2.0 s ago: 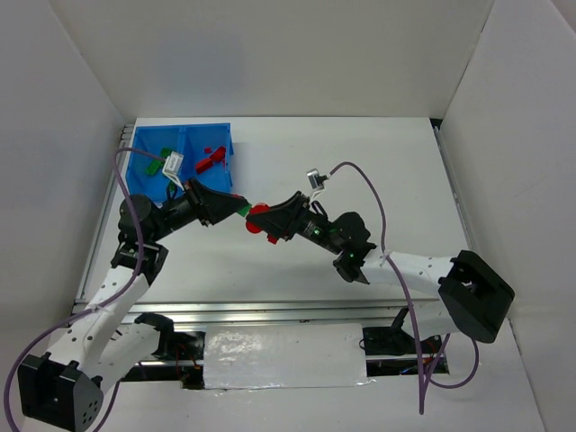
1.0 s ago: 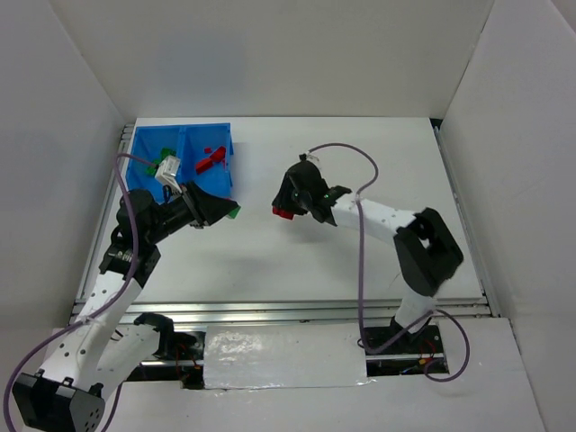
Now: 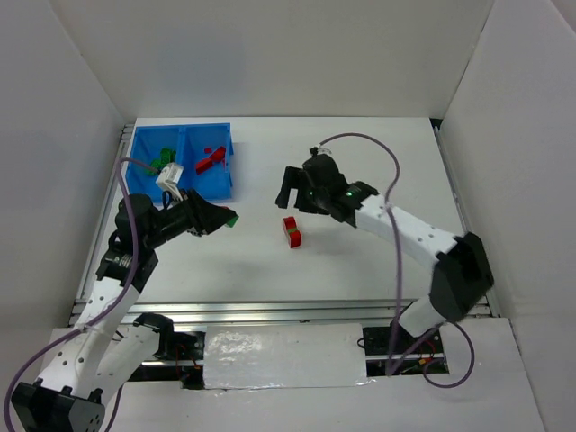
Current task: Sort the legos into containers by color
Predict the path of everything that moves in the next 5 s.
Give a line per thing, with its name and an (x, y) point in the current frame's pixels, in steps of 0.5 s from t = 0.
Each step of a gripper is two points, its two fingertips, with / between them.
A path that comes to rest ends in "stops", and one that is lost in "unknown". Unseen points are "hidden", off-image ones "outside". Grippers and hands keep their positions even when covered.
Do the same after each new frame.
small red square brick: (226, 213) (231, 217) (229, 213) (228, 221) (229, 228) (229, 217) (211, 164) (209, 164) (211, 171) stops
small green brick: (231, 220) (237, 226) (234, 220) (235, 223) (237, 225) (260, 231) (277, 228) (285, 225) (295, 210) (275, 218) (269, 218)
robot's left gripper: (228, 211)/(235, 211) (238, 214)/(240, 217) (234, 210)/(236, 210) (234, 219)/(236, 213) (238, 223)/(239, 216) (236, 213)/(236, 207) (199, 154)/(207, 147) (192, 148)/(213, 134) (246, 192)/(266, 215) (263, 212)/(282, 245) (268, 206)/(280, 223)
robot's right gripper: (277, 202)/(305, 207) (251, 243)/(259, 231) (234, 246)/(246, 227) (232, 239)/(249, 216) (229, 228)/(237, 218) (252, 236)/(260, 225) (270, 230)/(279, 221) (278, 233)/(287, 225) (303, 192)/(310, 194) (273, 210)/(278, 213) (267, 209)/(272, 212)

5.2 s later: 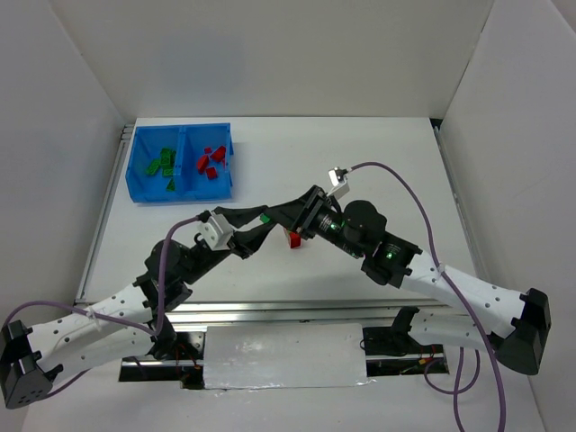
small green brick: (266, 218) (267, 218) (260, 202) hidden (156, 185) (150, 189) hidden hidden hidden (149, 189) (149, 189)
round red lego: (290, 224) (290, 224) (290, 224) (290, 224) (290, 224) (290, 224) hidden hidden (257, 238) (254, 249) (254, 245)
green square brick: (292, 231) (292, 231) (292, 231) (292, 231) (292, 231) (292, 231) hidden hidden (266, 247) (266, 256) (265, 253)
red rectangular brick: (294, 239) (294, 239) (294, 239) (294, 239) (294, 239) (294, 239) (294, 239) hidden (269, 256) (270, 266) (269, 262)
robot's left gripper: (268, 207)/(278, 220) (270, 207)/(282, 222) (262, 196)/(270, 202) (141, 134)/(148, 128) (137, 163)/(157, 145) (144, 170)/(165, 147) (166, 205)/(190, 191) (190, 218)/(211, 208) (242, 223)/(254, 227) (253, 227)/(259, 238) (255, 230)/(257, 245)
robot's right gripper: (265, 210)/(271, 213) (266, 209)/(271, 212) (267, 202)/(282, 210) (309, 192)/(326, 202) (291, 209)/(316, 216) (286, 229)/(309, 227) (288, 242)/(298, 239) (284, 242)/(294, 238) (263, 264)/(267, 258) (265, 268)/(267, 261) (269, 267)/(269, 260)

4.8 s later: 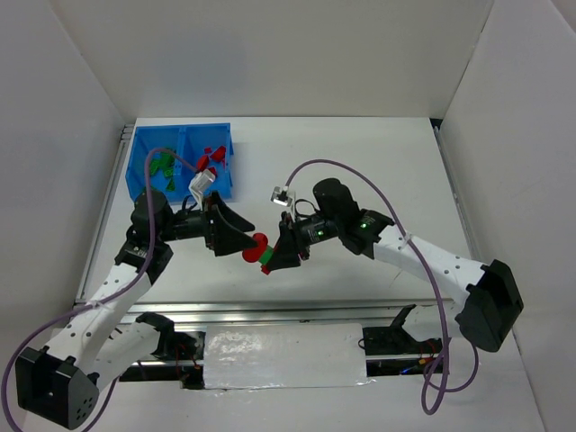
round red lego: (255, 247) (253, 242) (254, 242) (253, 237) (252, 226) (225, 171) (209, 153) hidden (203, 154) stops
green square brick: (266, 255) (264, 251) (265, 254) (266, 250) (271, 244) (282, 233) (293, 224) (290, 222) (284, 230) (276, 237) (278, 228)
red rectangular brick: (270, 265) (268, 260) (269, 261) (271, 259) (276, 254) (287, 244) (296, 235) (293, 233) (287, 244) (282, 249) (282, 238)
robot's left gripper: (254, 228)/(257, 242) (257, 237)/(257, 243) (256, 238)/(257, 245) (256, 235)/(257, 241) (256, 233)/(257, 240) (221, 171)/(230, 170) (193, 150)/(215, 138) (225, 155)/(244, 157) (267, 234)/(271, 257) (280, 239)/(282, 260) (281, 243)/(282, 253)
robot's right gripper: (266, 267)/(268, 260) (265, 261)/(265, 254) (257, 252)/(258, 242) (258, 256)/(258, 244) (260, 251)/(260, 244) (282, 235)/(285, 230) (289, 228)/(293, 223) (285, 224)/(290, 220) (280, 237)/(280, 231) (272, 245)/(273, 237) (270, 246)/(274, 226)

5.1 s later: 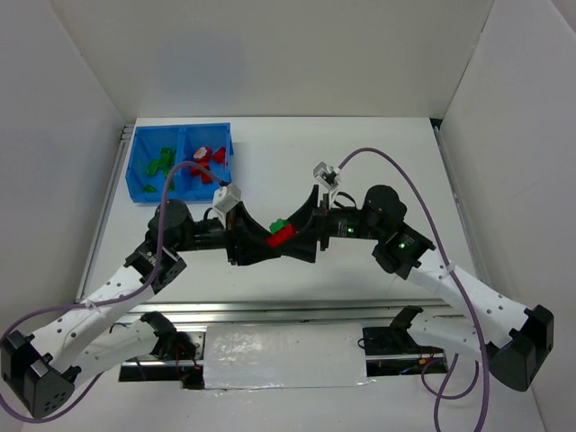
green square brick: (278, 226) (284, 240) (265, 222) (256, 212) (255, 211) hidden (255, 211) hidden hidden hidden hidden
red rectangular brick: (282, 236) (282, 230) (261, 212) (206, 166) (216, 166) (219, 169) (220, 169) (220, 169) (220, 169) hidden (220, 169)
robot's left gripper: (280, 242)/(281, 252) (281, 235)/(284, 244) (254, 219)/(264, 223) (197, 155)/(209, 152) (194, 154)/(220, 146) (237, 208)/(266, 208) (241, 207)/(267, 198) (240, 213)/(262, 203) (246, 214)/(256, 210) (178, 161)/(187, 152) (142, 167)/(160, 148)
robot's right gripper: (274, 247)/(279, 226) (283, 225)/(292, 213) (288, 213)/(304, 207) (294, 216)/(311, 211) (294, 223)/(313, 219) (307, 225)/(326, 218) (308, 230)/(327, 222) (307, 234)/(325, 226) (307, 235)/(326, 226) (307, 234)/(325, 226) (304, 238)/(321, 229)

